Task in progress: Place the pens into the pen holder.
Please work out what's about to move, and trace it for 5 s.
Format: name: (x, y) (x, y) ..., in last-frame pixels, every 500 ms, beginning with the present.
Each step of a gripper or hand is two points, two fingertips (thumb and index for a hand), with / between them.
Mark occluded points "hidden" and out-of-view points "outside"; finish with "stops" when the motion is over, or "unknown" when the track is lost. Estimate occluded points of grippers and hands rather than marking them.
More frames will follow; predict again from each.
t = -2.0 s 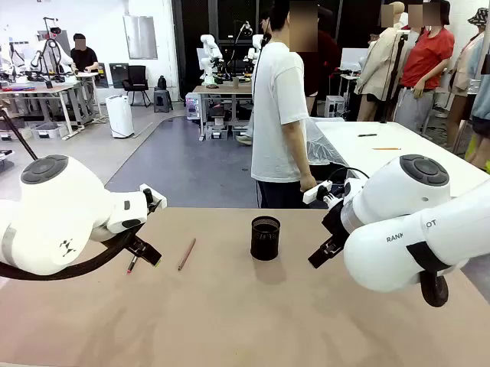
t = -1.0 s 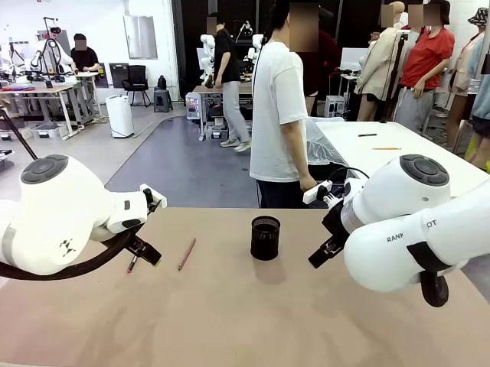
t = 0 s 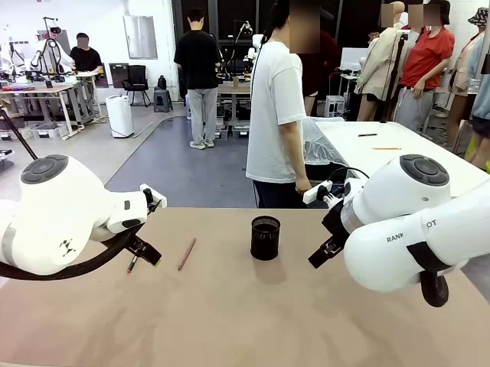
hand on the left: (310, 190)/(306, 193) (313, 191)/(309, 194) (318, 193)/(314, 196) (318, 196)/(314, 199) (319, 195)/(315, 198) (322, 193)/(318, 196) stops
robot's left gripper: (156, 264)/(132, 247) (168, 268)/(146, 251) (160, 231)/(147, 218) (126, 204)/(118, 189) (94, 183)/(86, 169) (84, 171)/(75, 158) stops
robot's right gripper: (336, 246)/(312, 264) (323, 257)/(299, 274) (316, 235)/(295, 249) (347, 193)/(331, 206) (381, 176)/(371, 190) (407, 157)/(397, 167) stops

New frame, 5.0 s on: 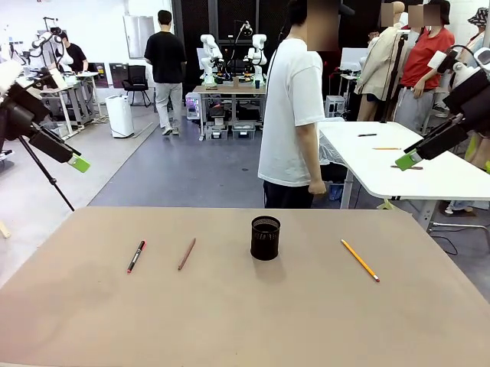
black pen: (367, 135) (367, 135) (362, 135) (342, 136) (338, 148) (337, 153) (334, 155) (334, 150) (336, 140) (338, 131) (336, 126)
hand on the left: (325, 192)/(321, 195) (313, 194)/(309, 197) (307, 190)/(302, 193) (330, 164)/(325, 170) (336, 158)/(333, 164) (339, 156)/(336, 162) (337, 158)/(333, 164) (337, 152)/(333, 158) (340, 142)/(337, 148) (347, 136)/(345, 142) (373, 148)/(373, 152)
hand on the right: outside (347, 131)/(353, 132) (355, 135)/(362, 136) (334, 136)/(340, 137) (331, 142)/(334, 145) (345, 142)/(349, 144) (369, 144)/(375, 146) (367, 144)/(373, 145) (348, 139)/(352, 141) (332, 135)/(336, 137) outside
robot's left gripper: (86, 169)/(78, 157) (86, 170)/(78, 158) (130, 184)/(107, 174) (139, 187)/(114, 178) (138, 187)/(113, 178) (138, 187)/(114, 178) (134, 218)/(106, 211) (144, 237)/(115, 232) (147, 237)/(117, 232) (147, 241)/(117, 237) (146, 246)/(117, 243)

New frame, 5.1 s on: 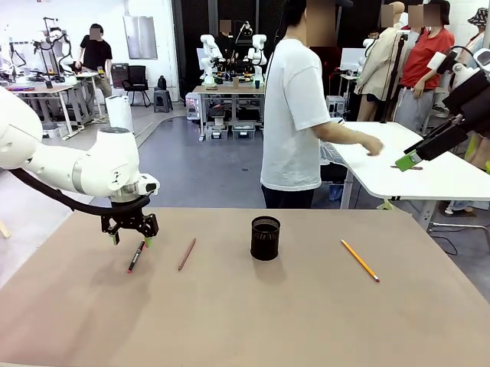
black marker with red ends: (136, 257) (136, 257) (136, 257) (136, 257) (136, 254) (145, 252) (155, 231) (163, 215) (170, 198) (198, 172) (207, 169)
black pen: (335, 125) hidden (337, 117) (334, 121) (327, 123) (324, 125) (320, 130) (304, 143) (288, 155) (263, 159) (261, 165)
orange pencil: hidden hidden hidden hidden (323, 125) (320, 128) (317, 132) (303, 143) (289, 154) (267, 160) (285, 164)
reddish-brown pencil: (407, 167) (405, 167) hidden hidden (323, 124) (322, 126) (318, 131) (304, 143) (290, 154) (269, 158) (286, 161)
hand on the left: (378, 150)/(379, 154) (393, 158)/(399, 160) (371, 118)/(370, 125) (335, 119)/(336, 125) (339, 172)/(335, 179) (287, 196)/(283, 201) (289, 192)/(285, 196) (283, 177)/(281, 183) (276, 161)/(276, 170) (262, 157)/(260, 163) (256, 161)/(255, 166)
hand on the right: outside outside (332, 120)/(337, 122) (325, 122)/(330, 123) (323, 123)/(328, 126) (320, 125)/(326, 128) (318, 130)/(324, 133) (304, 141)/(309, 145) (289, 152)/(293, 156) (270, 156)/(269, 163) (284, 161)/(283, 167)
robot's left gripper: (147, 247)/(118, 244) (149, 249)/(120, 247) (150, 250)/(122, 249) (145, 250)/(130, 249) (140, 250)/(136, 250) (153, 245)/(150, 246) (164, 219)/(161, 220) (172, 187)/(169, 187) (176, 186)/(173, 186) (202, 160)/(201, 159) (212, 157)/(211, 156)

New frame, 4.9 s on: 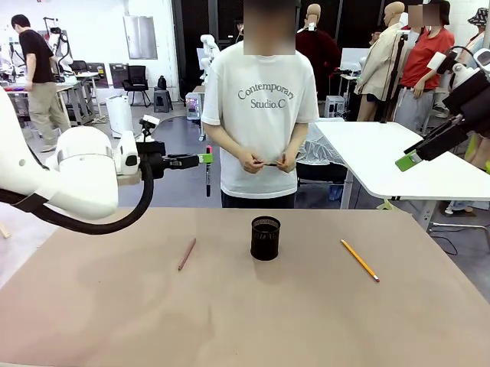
black marker with red ends: (208, 171) (203, 161) (193, 161) (180, 163) (170, 165) stops
black pen: (266, 164) (240, 168) (257, 207) (260, 225) (262, 236) stops
orange pencil: (280, 164) (305, 164) (305, 163) (297, 161) (284, 161) (262, 168) (241, 181) (260, 222) (261, 229) stops
reddish-brown pencil: (282, 161) (305, 164) (305, 163) (297, 161) (285, 161) (282, 164) (303, 169) (301, 167) (287, 171) (260, 170) (243, 180)
hand on the left: (262, 161)/(260, 166) (234, 159)/(235, 165) (251, 190)/(253, 198) (261, 172)/(257, 183) (268, 162)/(263, 172) (259, 164)/(258, 170) (232, 169)/(234, 176) (253, 209)/(253, 216) (252, 177)/(246, 188) (260, 169)/(260, 174) (232, 164)/(234, 171)
hand on the right: (280, 161)/(279, 167) (301, 164)/(301, 171) (302, 164)/(302, 170) (294, 162)/(293, 168) (283, 161)/(280, 168) (281, 164)/(279, 172) (299, 170)/(300, 177) (298, 167)/(298, 174) (286, 170)/(283, 176) (264, 171)/(262, 177) (276, 182)/(283, 198)
robot's left gripper: (212, 158)/(210, 158) (205, 148)/(204, 148) (196, 148)/(194, 147) (185, 149)/(183, 148) (173, 152)/(171, 151) stops

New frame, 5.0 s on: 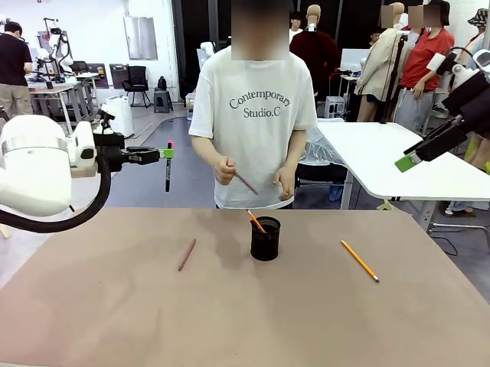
black marker with red ends: (168, 166) (168, 166) (168, 166) (168, 166) (168, 166) (176, 162) (213, 158) (250, 164) (266, 179) (268, 180) (269, 187)
reddish-brown pencil: (243, 180) (253, 193) (257, 208) (260, 223) (263, 232) stops
hand on the left: (232, 164)/(234, 171) (245, 179)/(244, 185) (242, 189)/(239, 195) (239, 199)/(234, 205) (242, 205)/(237, 211) (233, 204)/(229, 209) (222, 202)/(218, 208) (216, 202)/(212, 207) (211, 201)/(207, 207) (208, 201)/(204, 207) (206, 197)/(201, 203)
hand on the right: (276, 182)/(283, 198) (299, 198)/(304, 207) (304, 197)/(307, 206) (309, 197)/(311, 205) (312, 196)/(315, 205) (307, 189)/(307, 197) outside (293, 199)/(293, 206) (294, 202)/(297, 208) (300, 202)/(309, 204) (295, 198)/(302, 200)
robot's left gripper: (172, 153)/(171, 152) (172, 153)/(171, 152) (172, 153)/(171, 152) (172, 153)/(171, 152) (172, 153)/(171, 152) (176, 151)/(174, 150) (217, 146)/(216, 144) (254, 152)/(253, 151) (271, 168)/(271, 166) (271, 168)/(271, 166) (274, 177)/(273, 176)

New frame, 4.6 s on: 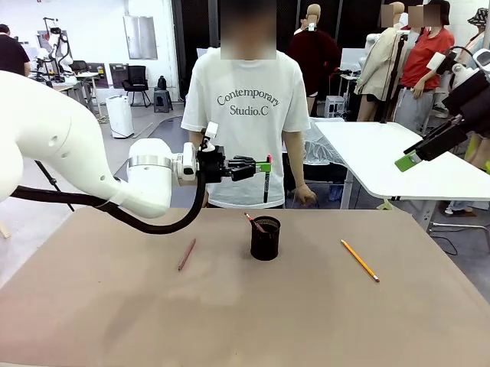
black marker with red ends: (267, 179) (270, 190) (273, 200) (272, 209) (266, 228) (265, 232) stops
hand on the left: (207, 201)/(203, 206) (205, 196)/(201, 203) (203, 192)/(198, 199) outside outside outside outside outside outside outside outside
hand on the right: (301, 202)/(312, 203) (293, 197)/(299, 200) (286, 192)/(286, 197) outside outside outside outside outside outside outside outside
robot's left gripper: (271, 168)/(271, 167) (274, 180)/(274, 179) (276, 190)/(276, 188) (278, 192)/(277, 186) (275, 195)/(275, 183) (274, 198)/(274, 184) (272, 195)/(272, 181) (253, 183)/(251, 175) (221, 196)/(211, 191) (193, 224)/(182, 215) (203, 227)/(185, 216)

